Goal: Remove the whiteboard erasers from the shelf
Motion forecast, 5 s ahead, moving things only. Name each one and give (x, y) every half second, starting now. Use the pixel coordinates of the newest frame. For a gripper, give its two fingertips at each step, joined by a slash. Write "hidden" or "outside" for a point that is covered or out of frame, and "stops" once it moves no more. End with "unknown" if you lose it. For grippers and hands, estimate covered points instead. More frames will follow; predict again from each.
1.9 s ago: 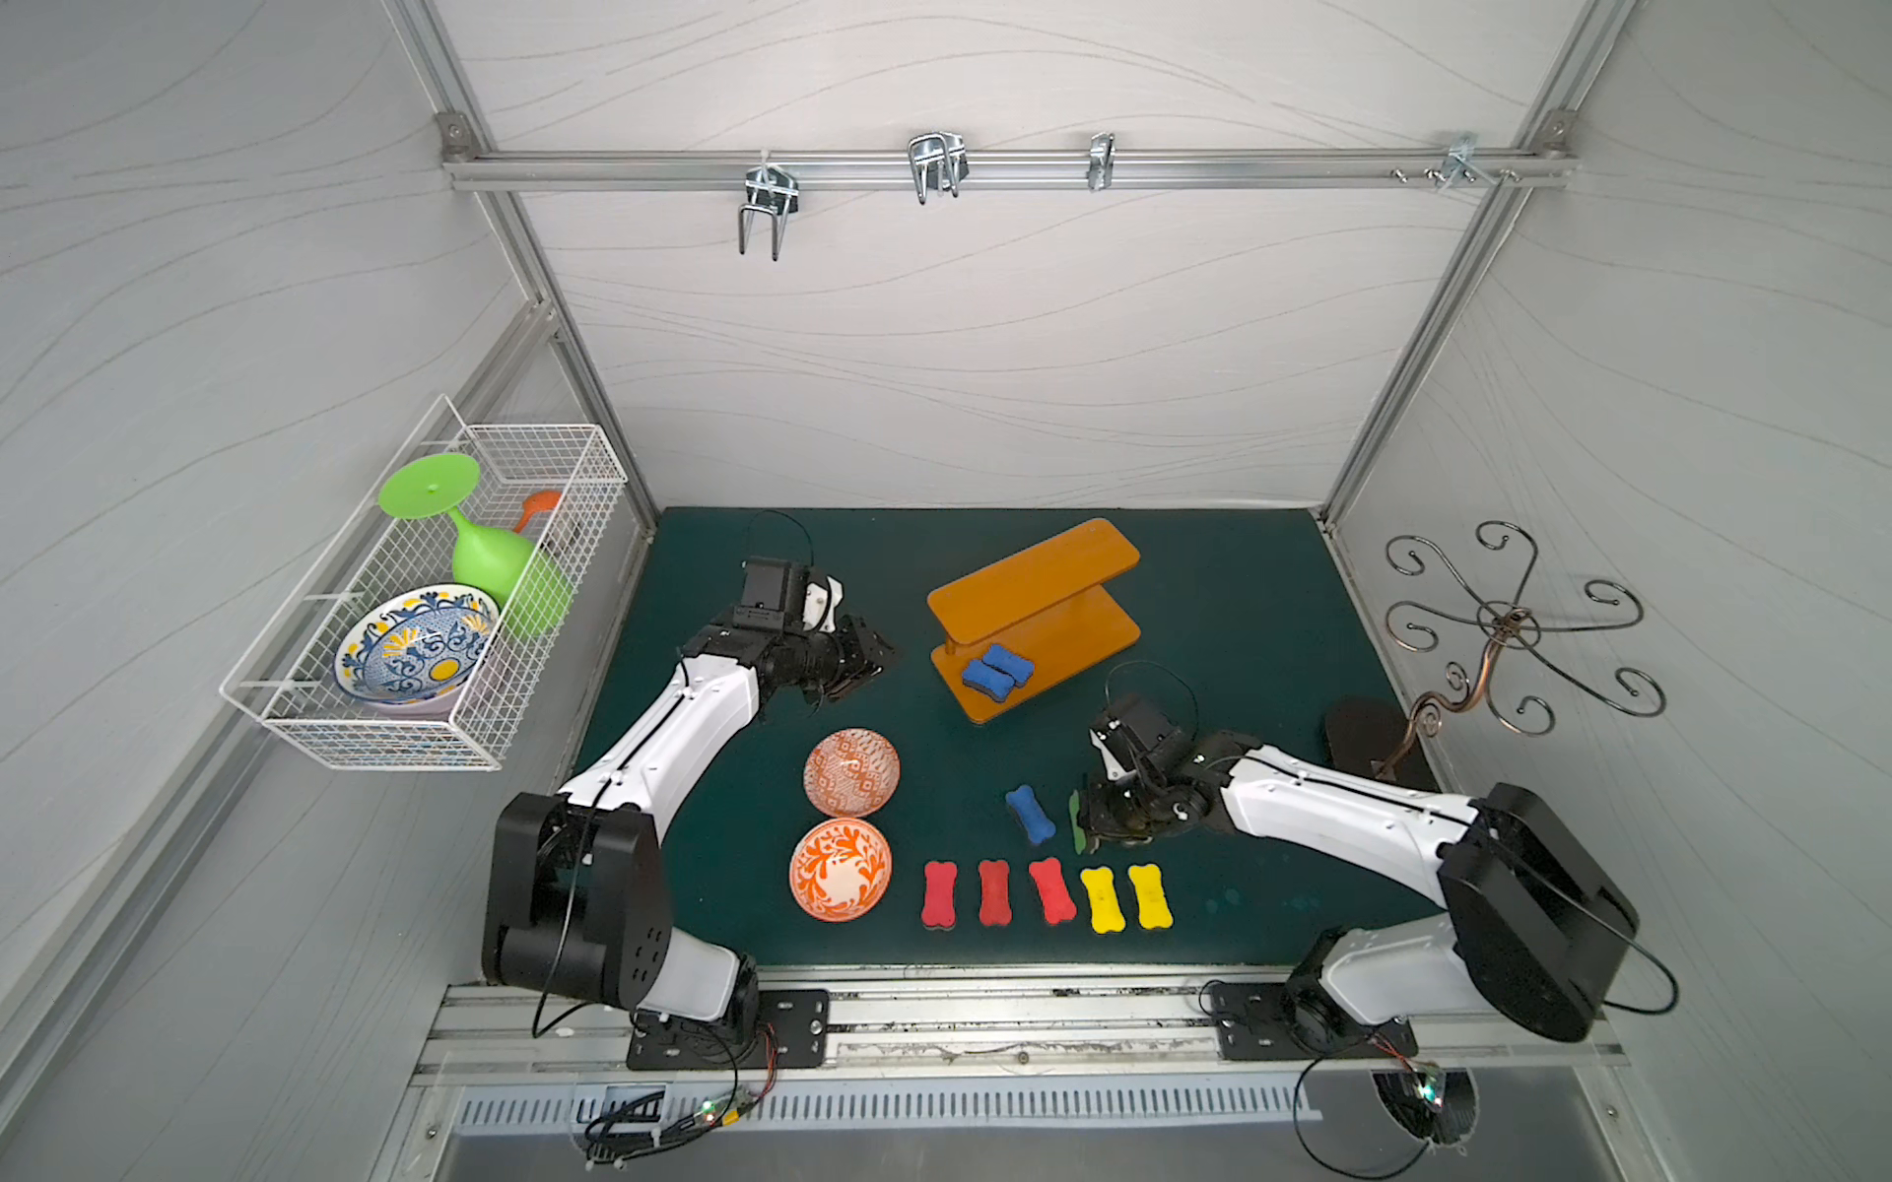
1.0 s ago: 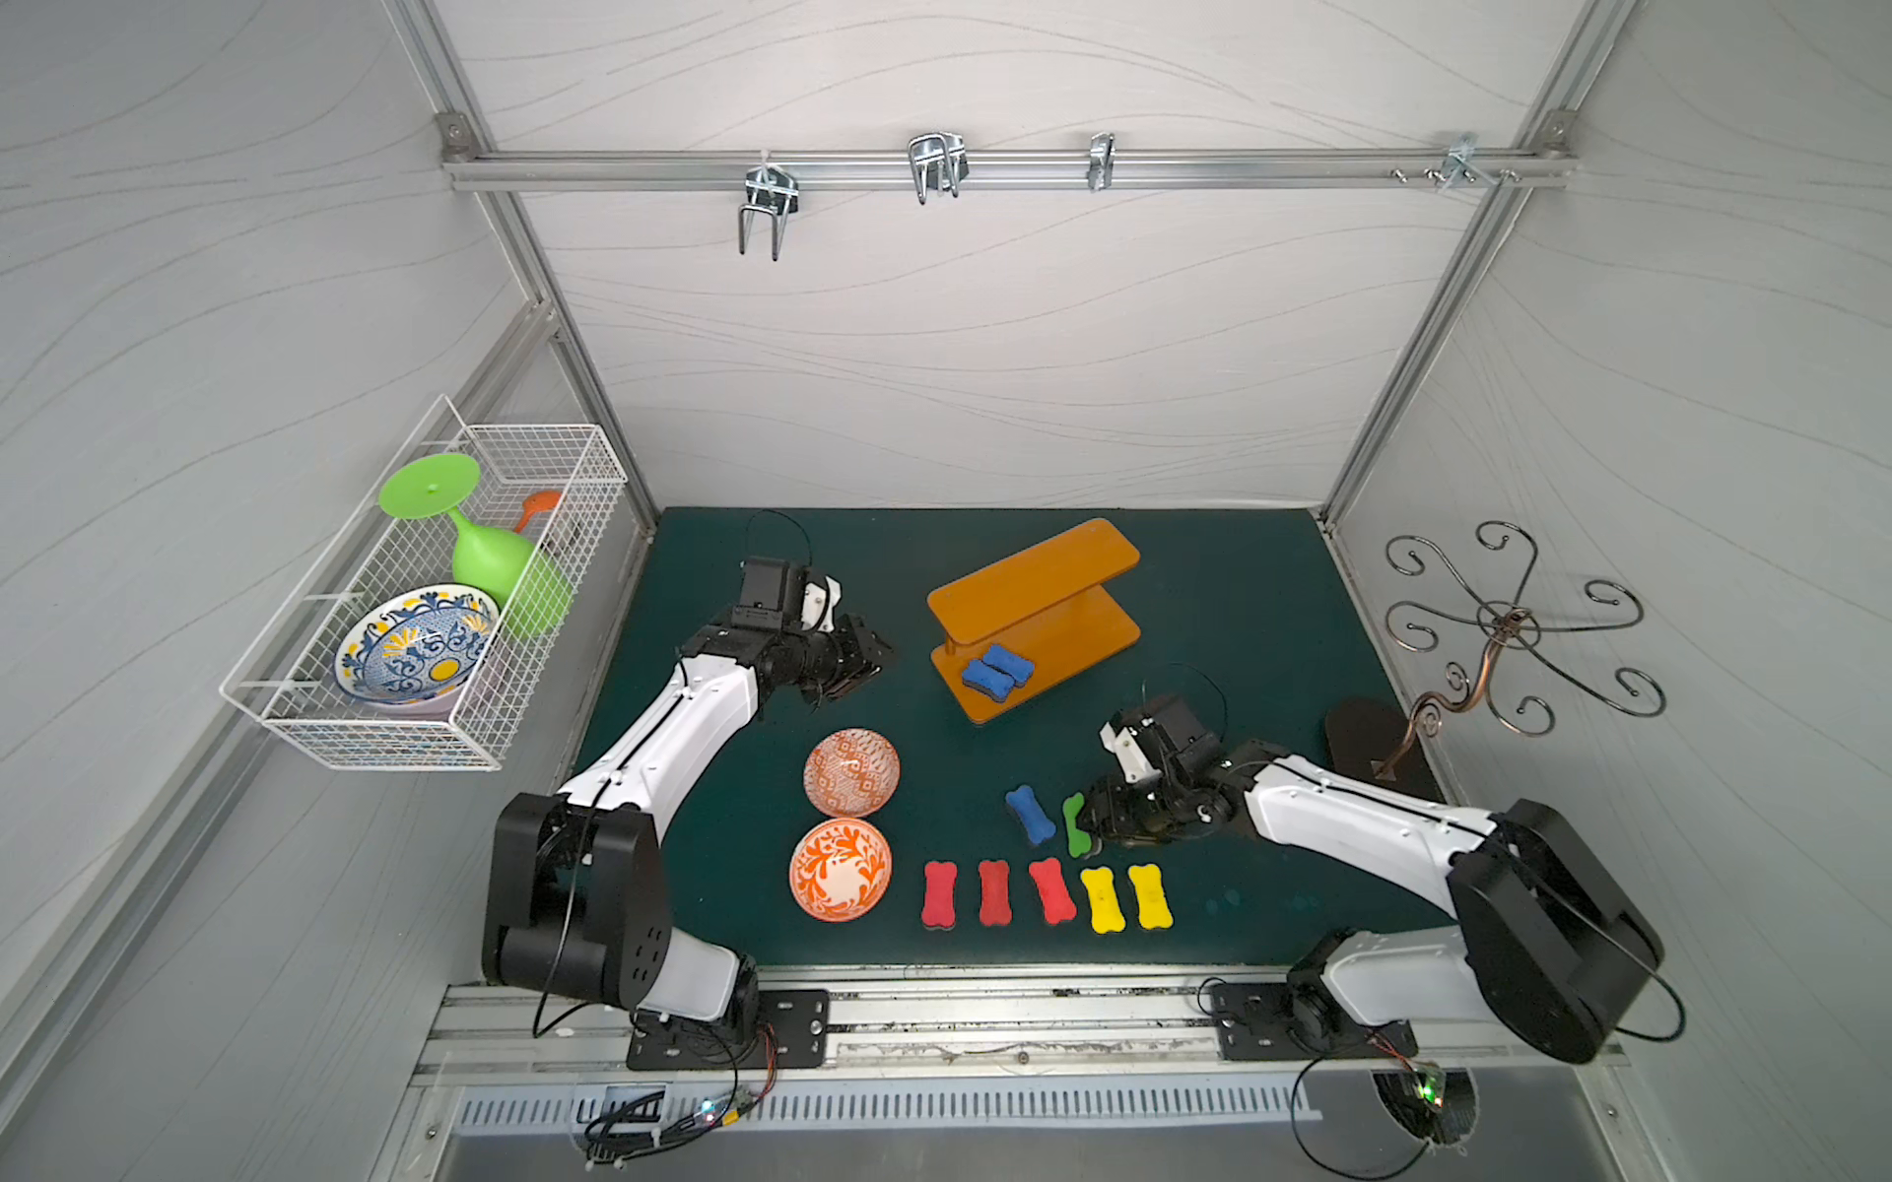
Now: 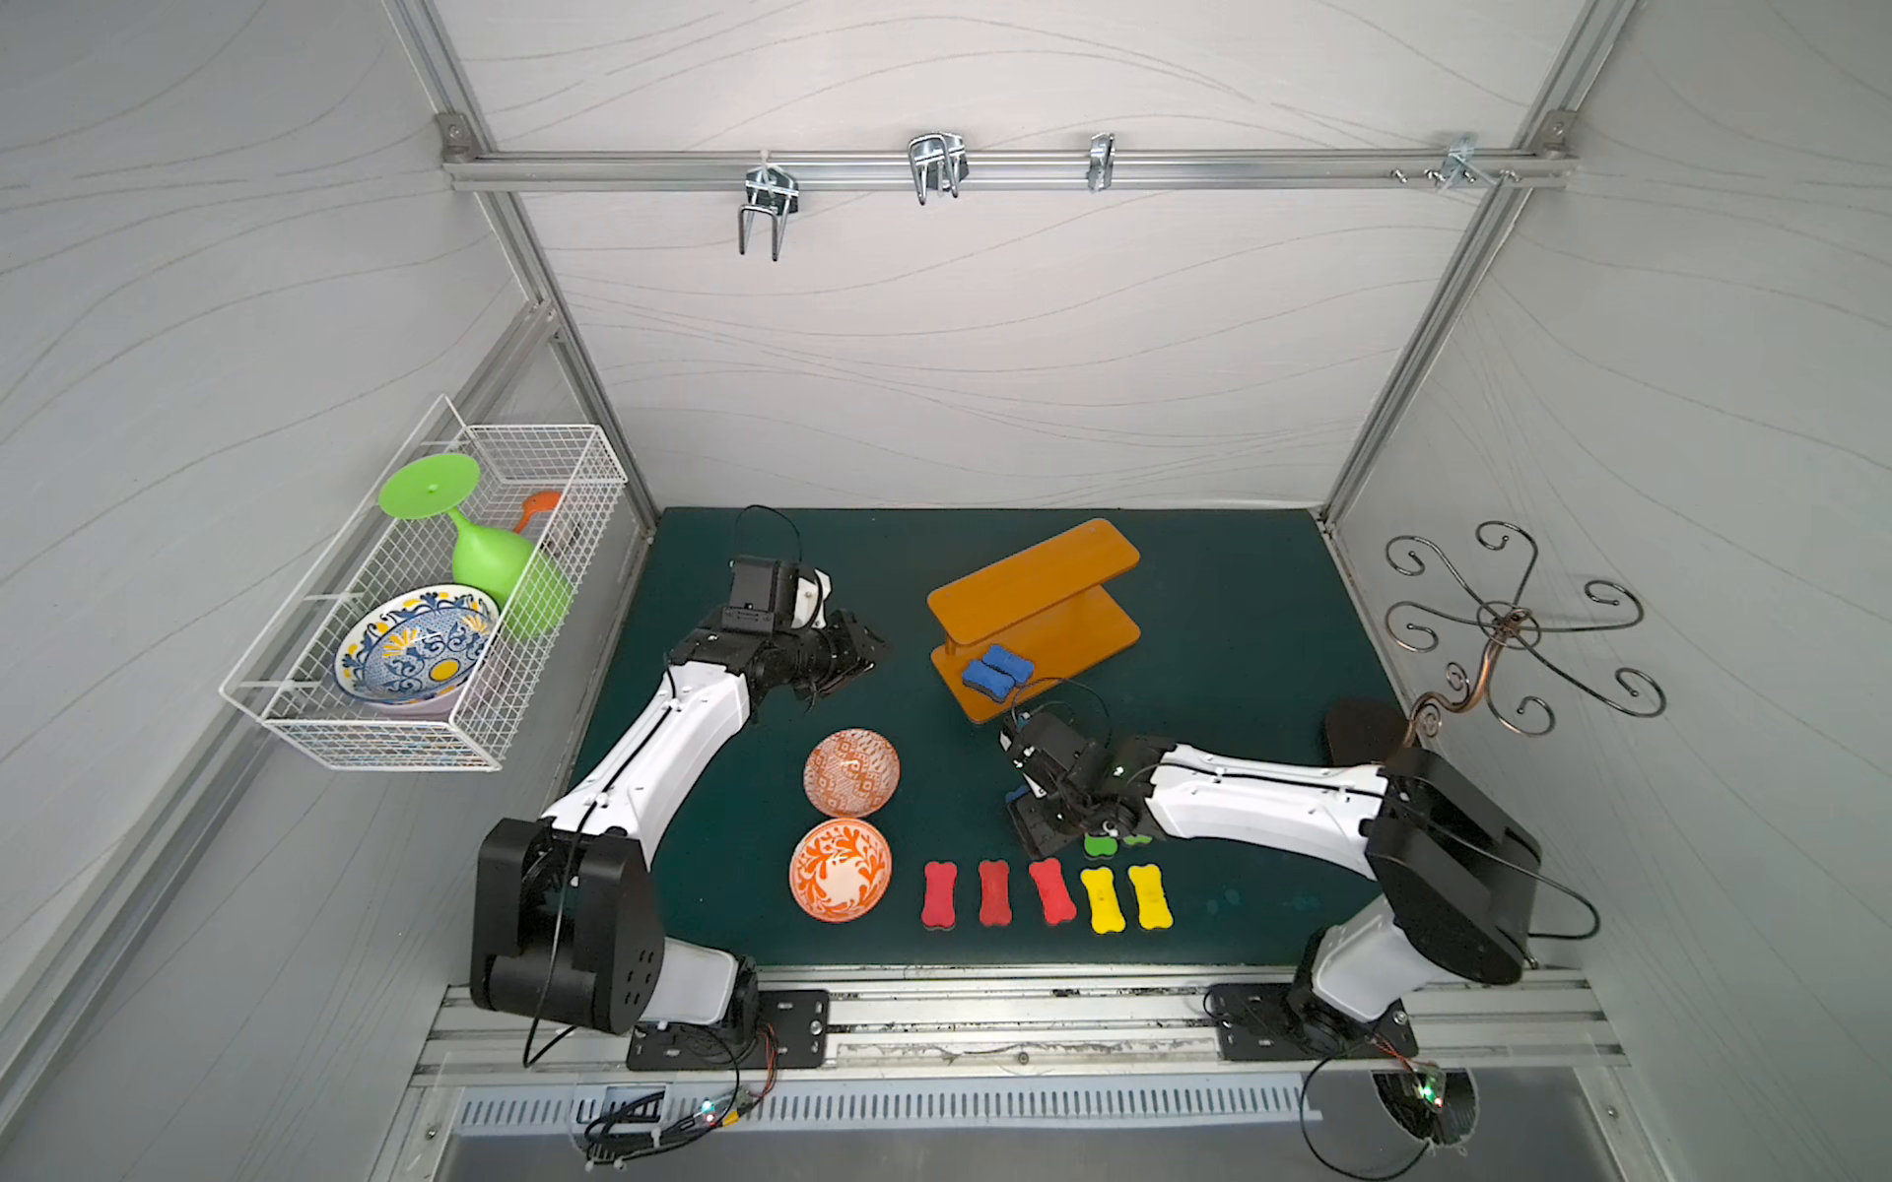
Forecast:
left gripper: (875, 665)/(884, 641) (869, 668)/(878, 647) (869, 674)/(878, 653) (887, 658)/(895, 639) (920, 629)/(927, 613) (946, 614)/(952, 599) stops
right gripper: (1032, 851)/(1014, 810) (1029, 845)/(1011, 807) (1029, 854)/(1011, 816) (1039, 804)/(1027, 771) (1064, 721)/(1056, 697) (1065, 670)/(1059, 652) (1041, 669)/(1035, 649) (1026, 677)/(1020, 656) stops

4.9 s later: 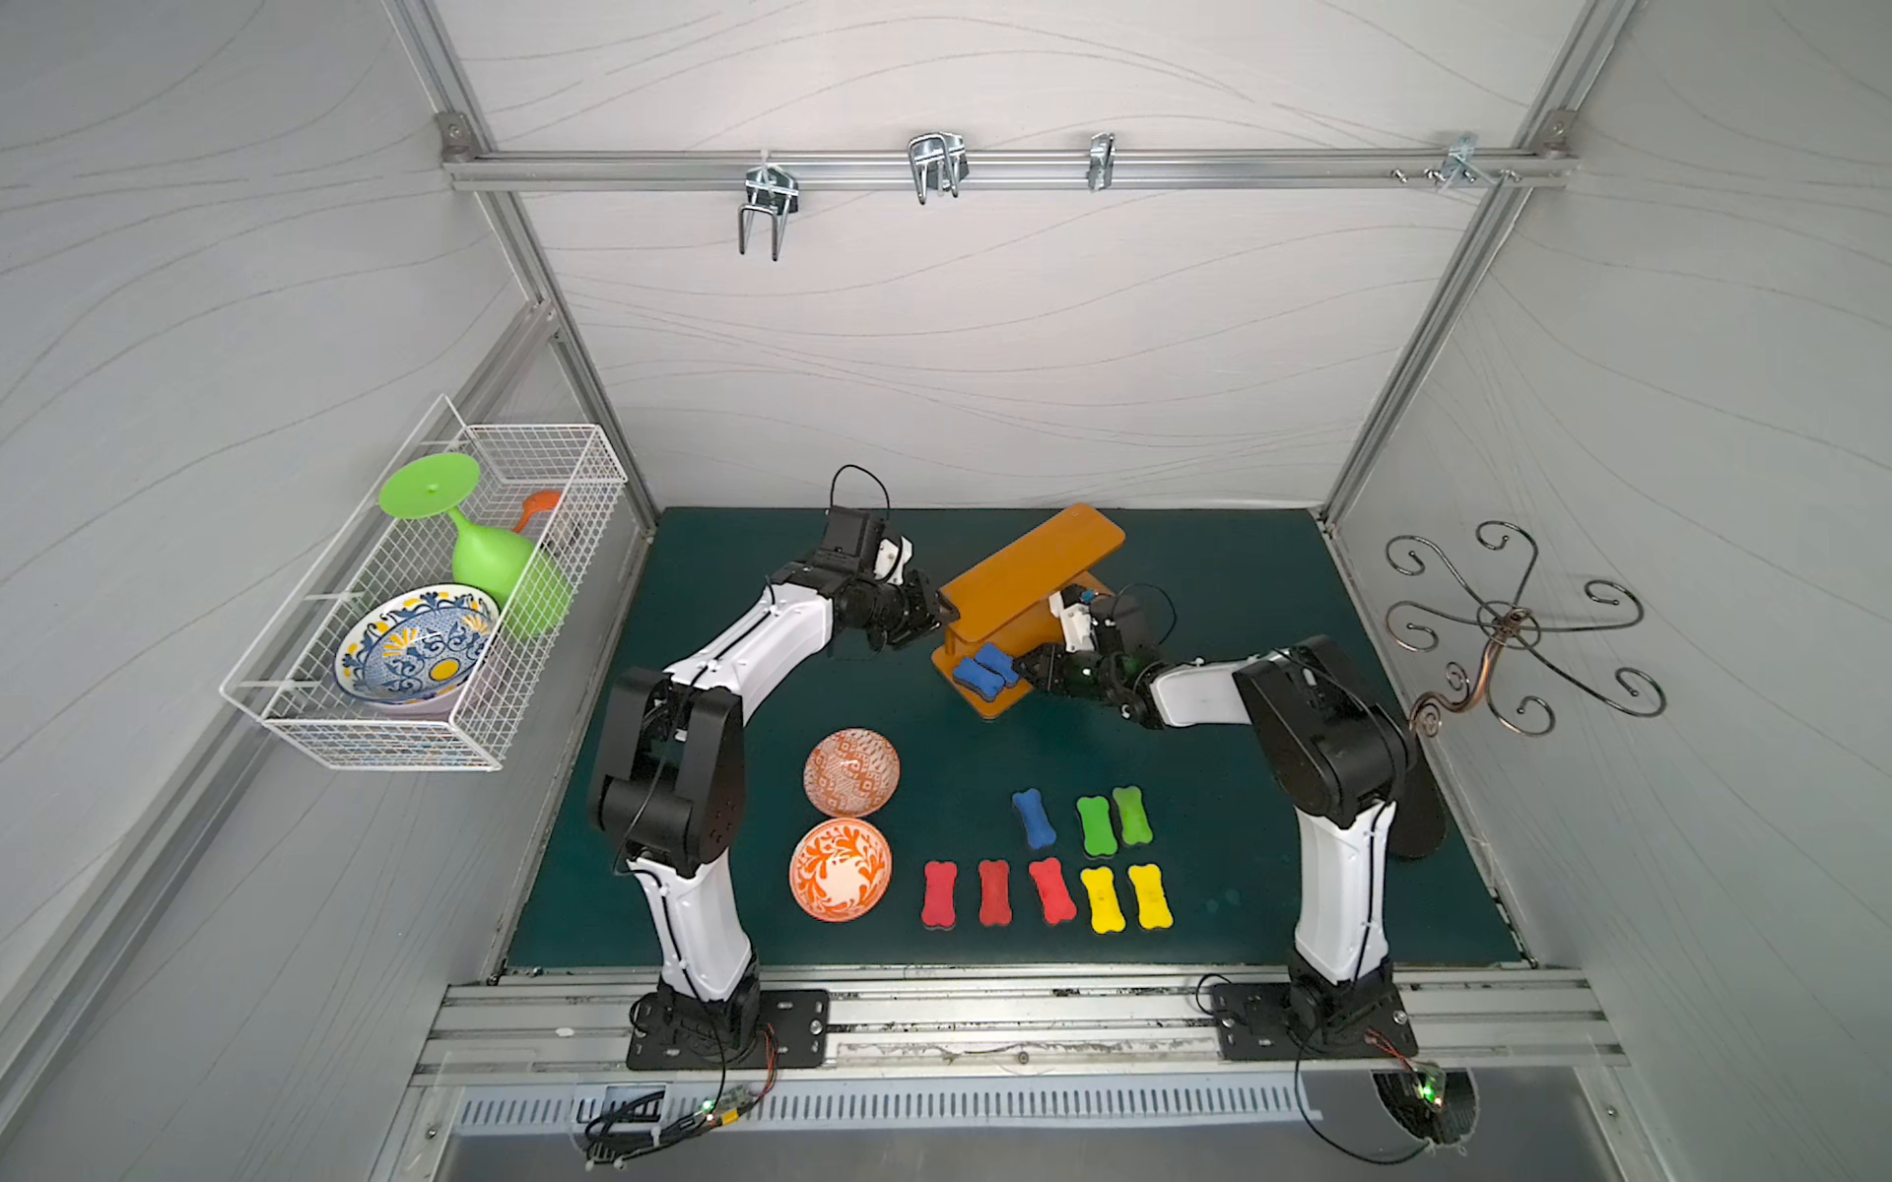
blue eraser: (996, 665) (993, 674) (1035, 686) (1004, 757) (982, 811) (982, 816) hidden hidden hidden (993, 824) hidden
left gripper: (946, 624)/(952, 609) (946, 624)/(952, 609) (931, 603)/(937, 588) (892, 654)/(900, 634) (862, 690)/(871, 666) stops
right gripper: (1020, 677)/(1014, 656) (1020, 686)/(1014, 665) (1058, 709)/(1053, 686) (1029, 777)/(1023, 750) (1003, 830)/(995, 799) (986, 839)/(970, 806) stops

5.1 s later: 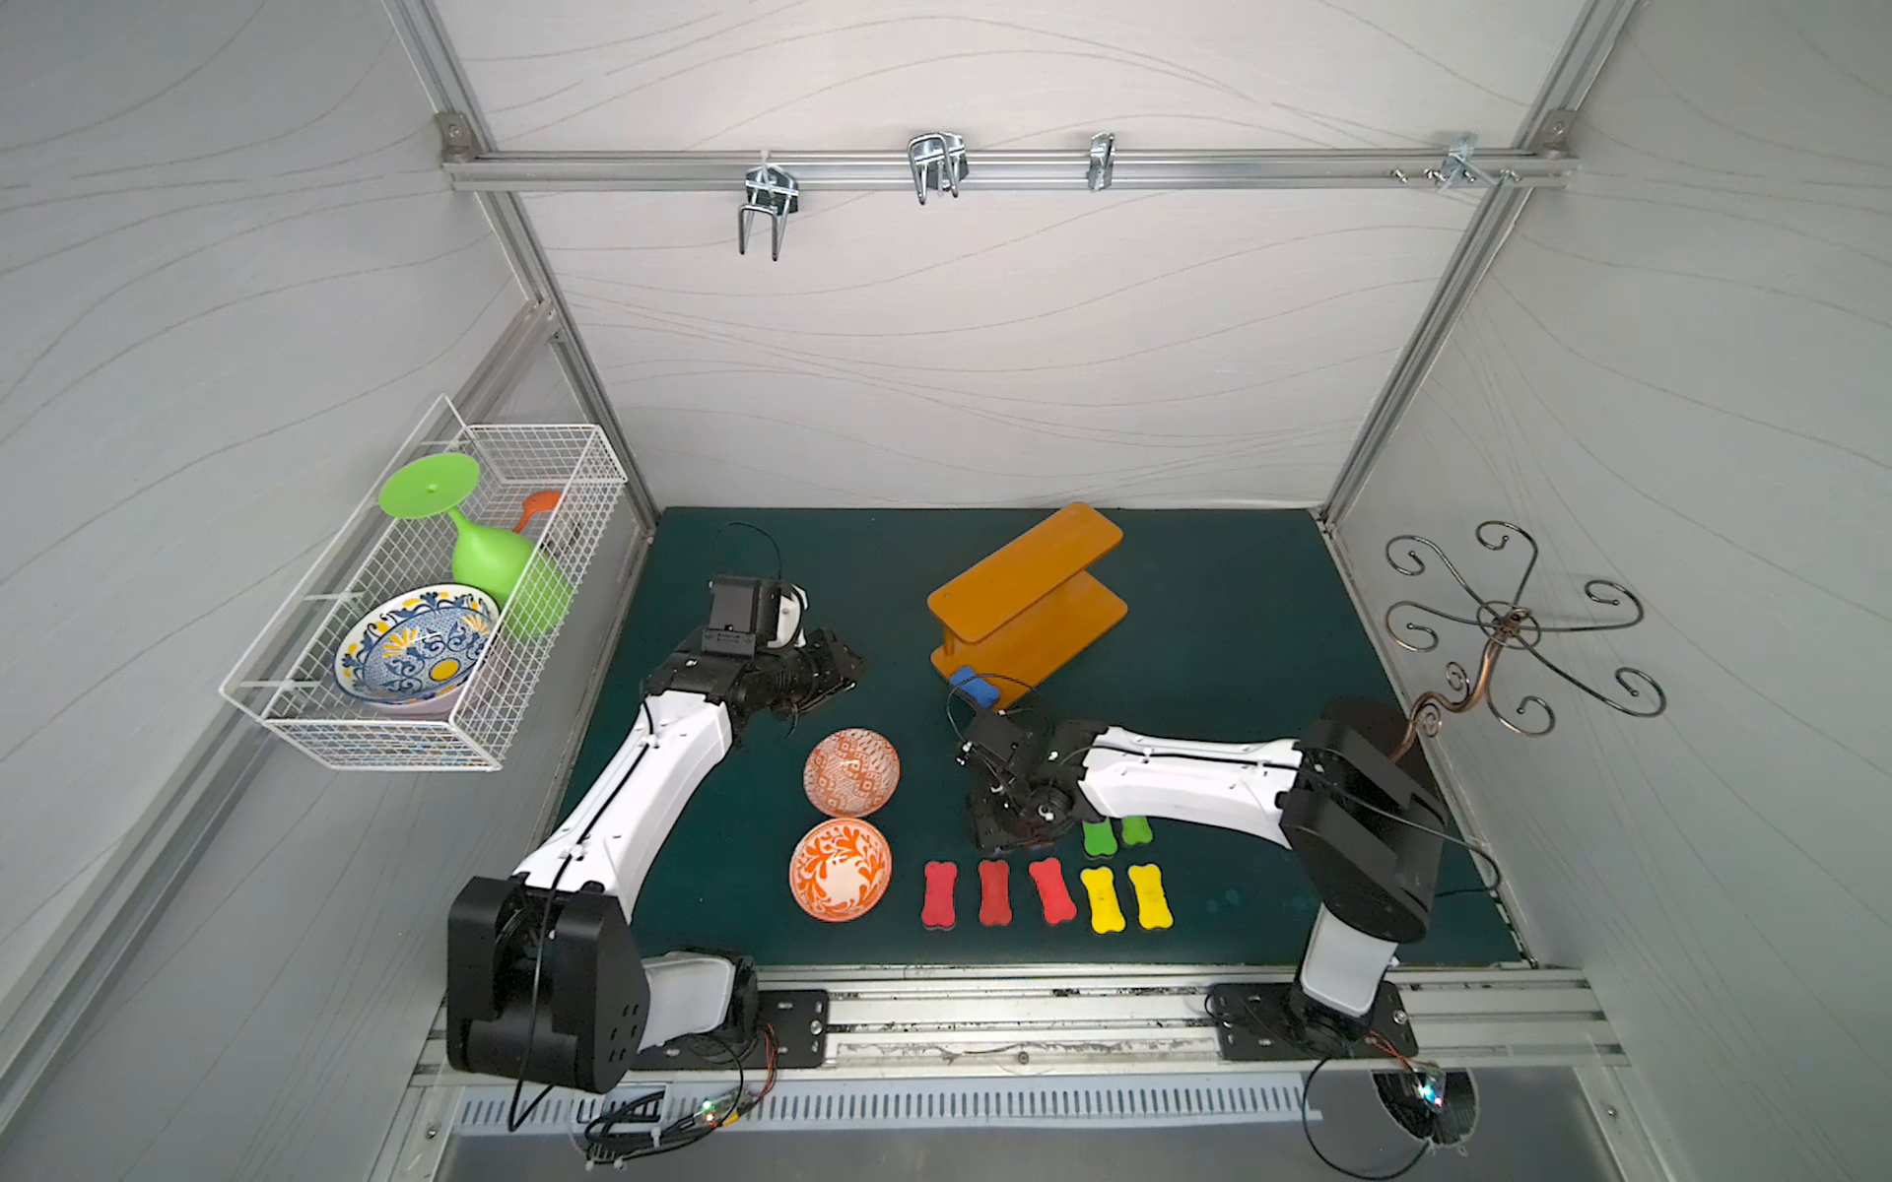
left gripper: (854, 683)/(863, 659) (896, 659)/(905, 635) (940, 621)/(946, 603) (958, 629)/(964, 615) (961, 629)/(967, 615) (961, 629)/(967, 615) (958, 629)/(964, 615) (955, 629)/(961, 615) (955, 627)/(961, 612) (944, 631)/(950, 615) (919, 652)/(926, 633)
right gripper: (987, 848)/(976, 813) (1008, 780)/(999, 754) (1017, 697)/(1008, 677) (1008, 694)/(999, 674) (990, 703)/(982, 683) (984, 700)/(976, 680) (984, 700)/(978, 680) (987, 700)/(981, 680) (1013, 729)/(1007, 703) (1009, 719)/(1002, 693) (980, 702)/(973, 671)

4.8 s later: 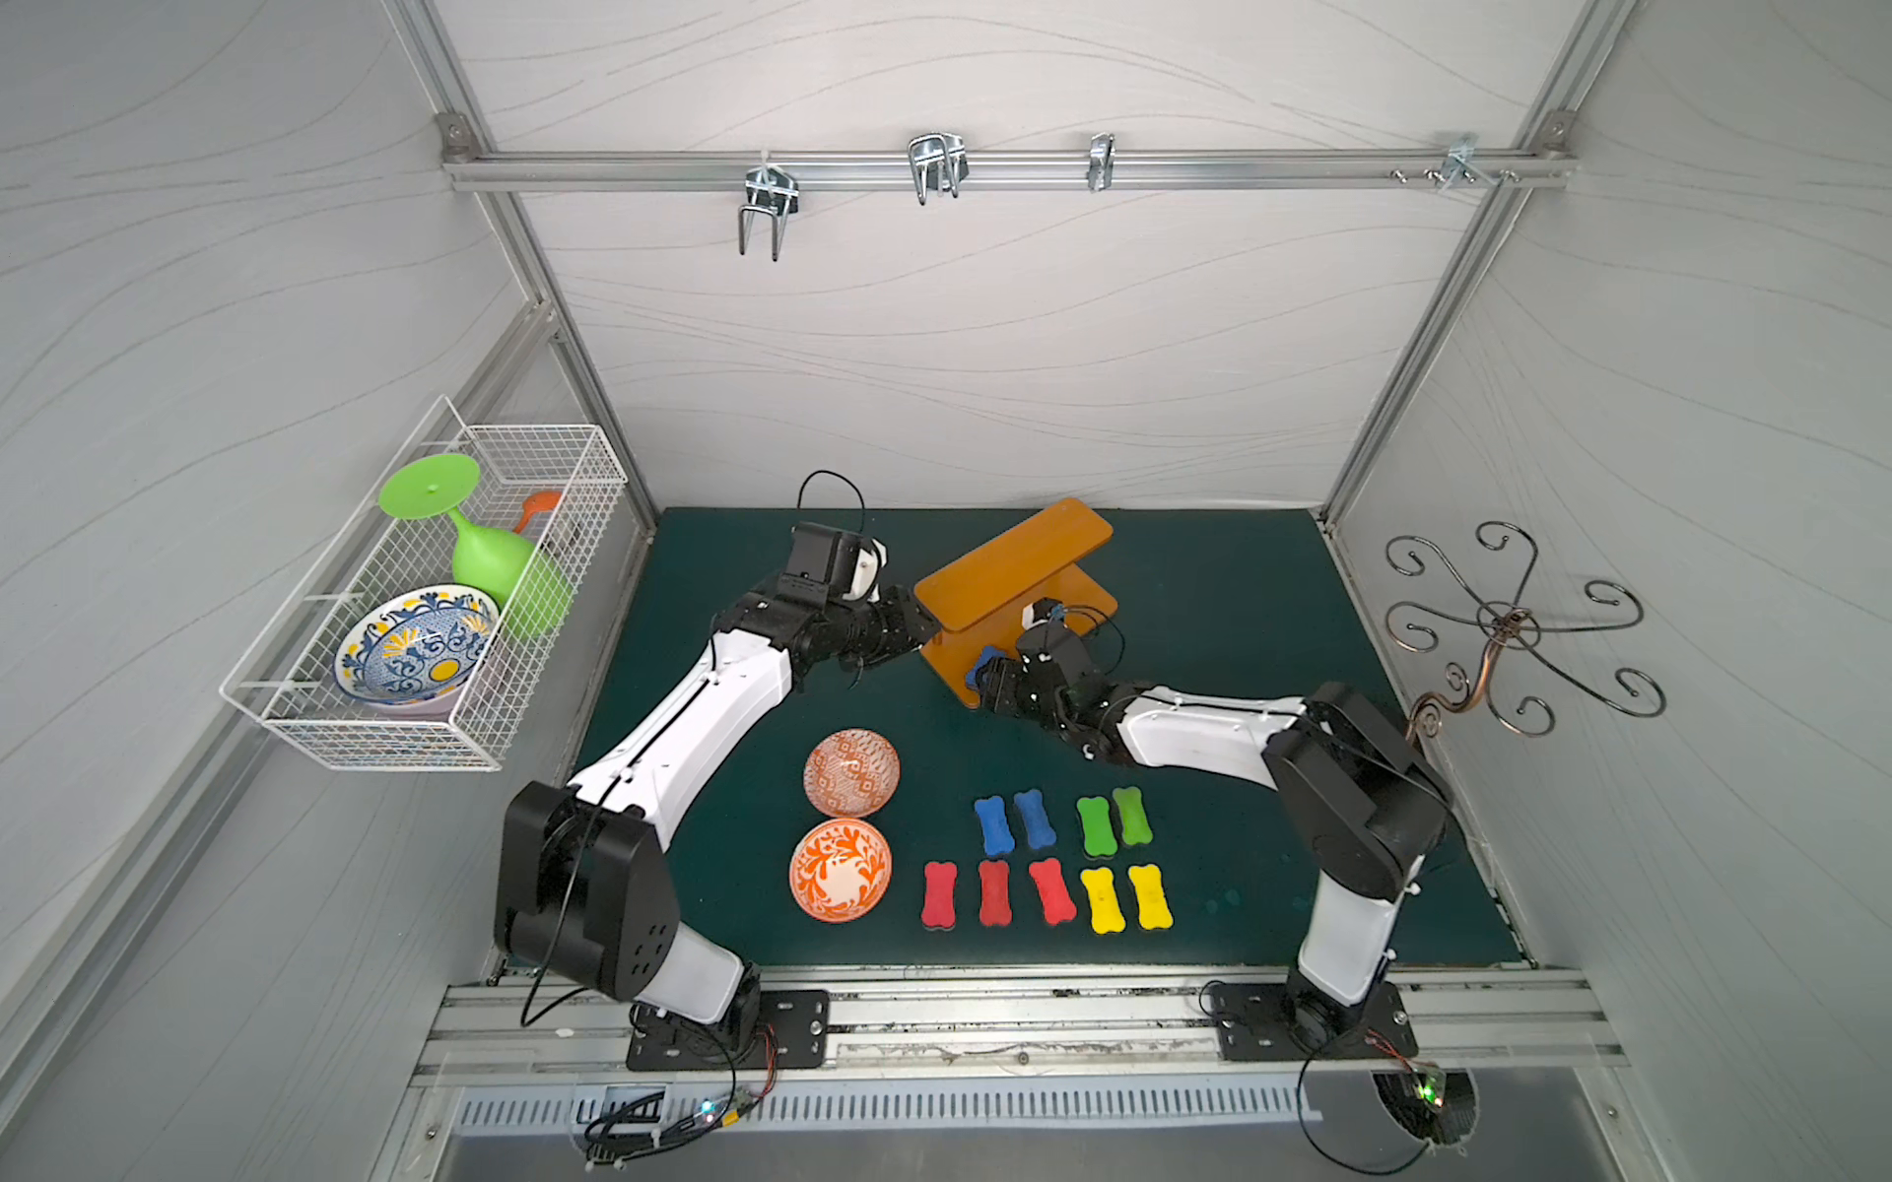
blue eraser: (984, 668) hidden hidden hidden hidden hidden hidden hidden hidden (986, 725) hidden
left gripper: (928, 638)/(934, 621) (905, 672)/(913, 651) (889, 693)/(898, 670) (884, 689)/(893, 665) (881, 689)/(890, 665) (881, 689)/(890, 665) (881, 690)/(890, 667) (881, 691)/(890, 668) (876, 693)/(885, 669) stops
right gripper: (987, 703)/(979, 674) (970, 700)/(964, 667) (959, 697)/(956, 662) (970, 700)/(967, 665) (996, 700)/(993, 665) (994, 698)/(993, 661) (990, 699)/(988, 661) (993, 702)/(992, 665) (1011, 714)/(1007, 683) (989, 751)/(979, 724) (943, 790)/(931, 756)

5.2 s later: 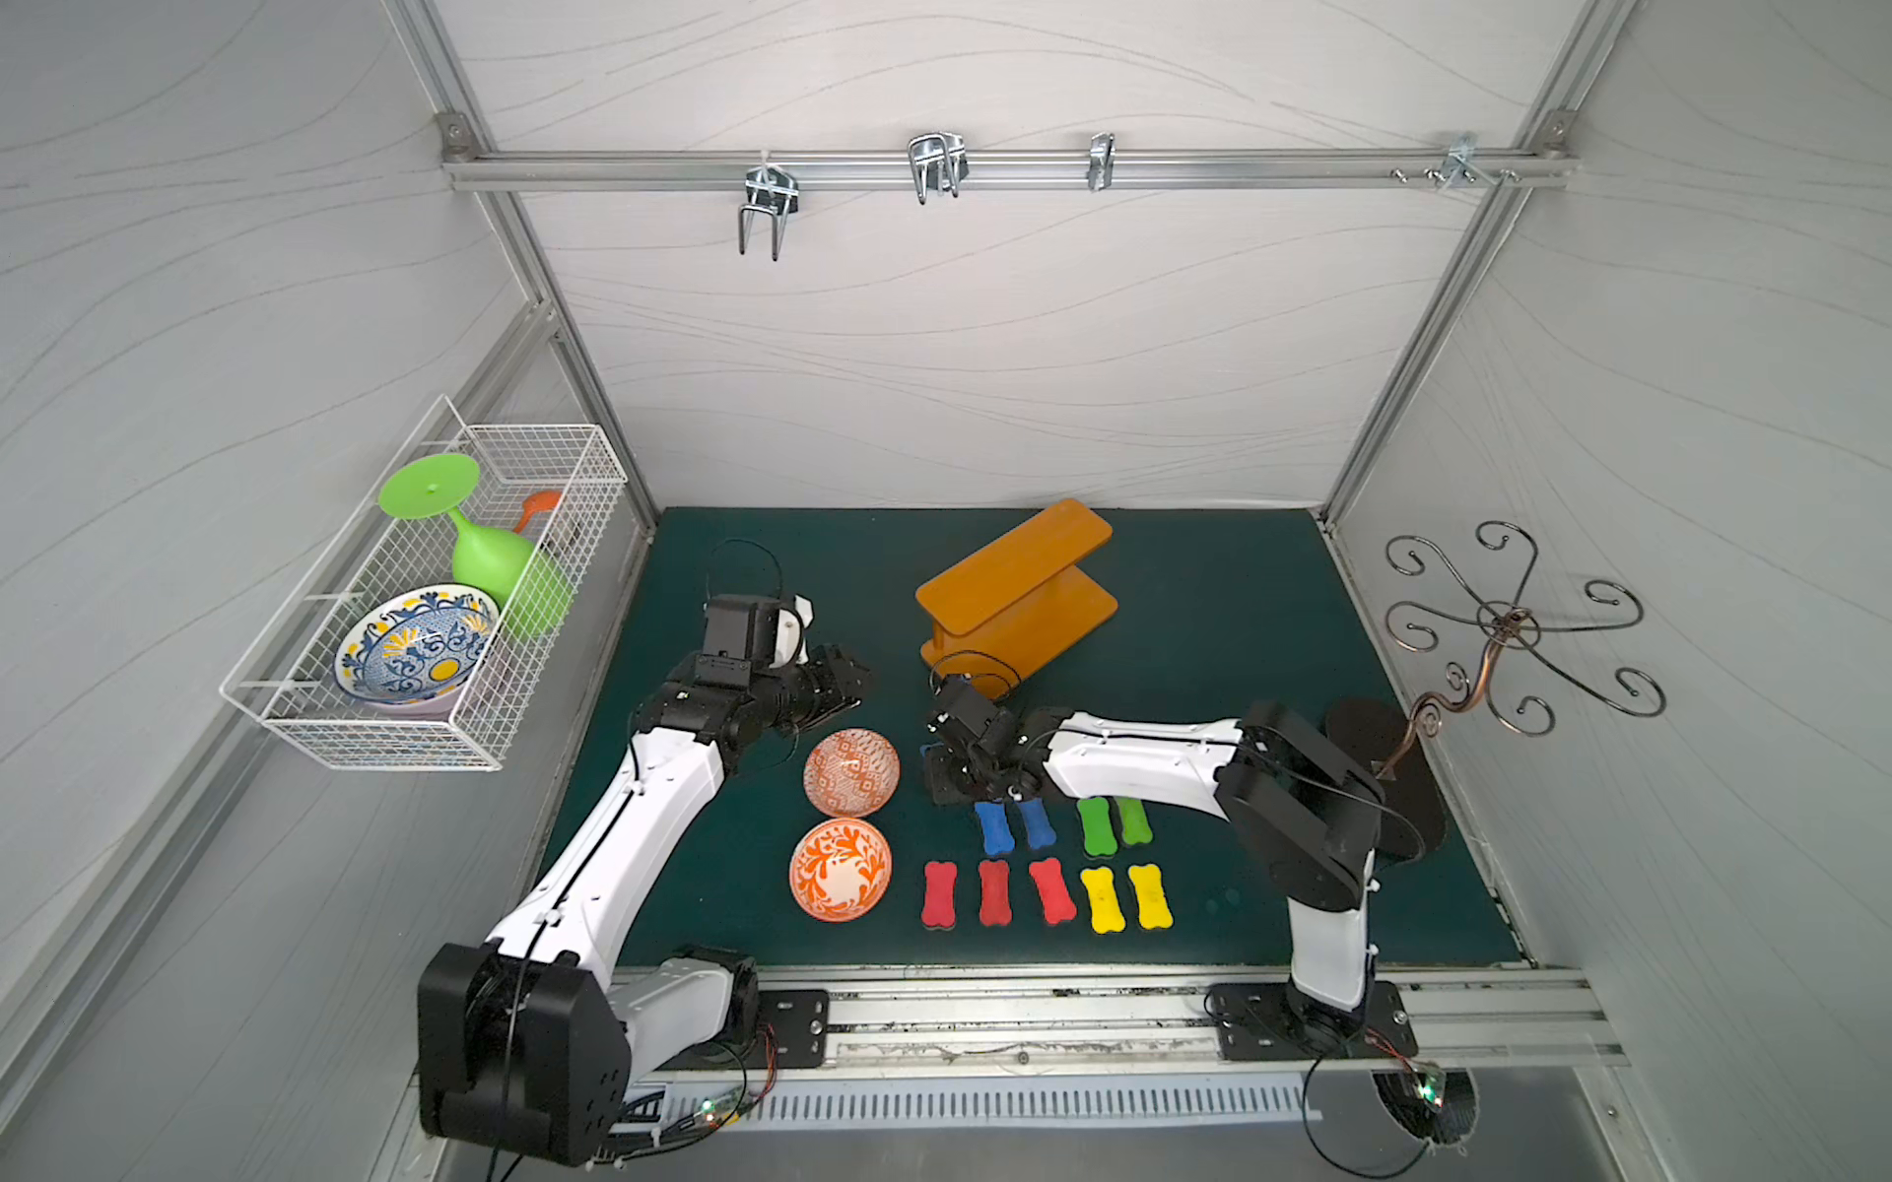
left gripper: (860, 700)/(869, 677) (857, 700)/(866, 677) (857, 702)/(866, 678) (857, 704)/(865, 680) (855, 706)/(864, 682) (852, 706)/(861, 683) (851, 706)/(860, 683) (851, 706)/(860, 683) (850, 706)/(858, 683) (829, 719)/(836, 690) (802, 735)/(805, 700)
right gripper: (937, 798)/(925, 759) (937, 810)/(919, 768) (941, 811)/(925, 769) (941, 816)/(927, 775) (938, 826)/(923, 784) (929, 820)/(915, 778) (925, 821)/(911, 779) (923, 834)/(913, 793) (926, 845)/(917, 803) (1041, 797)/(1033, 757) (1199, 728)/(1194, 691)

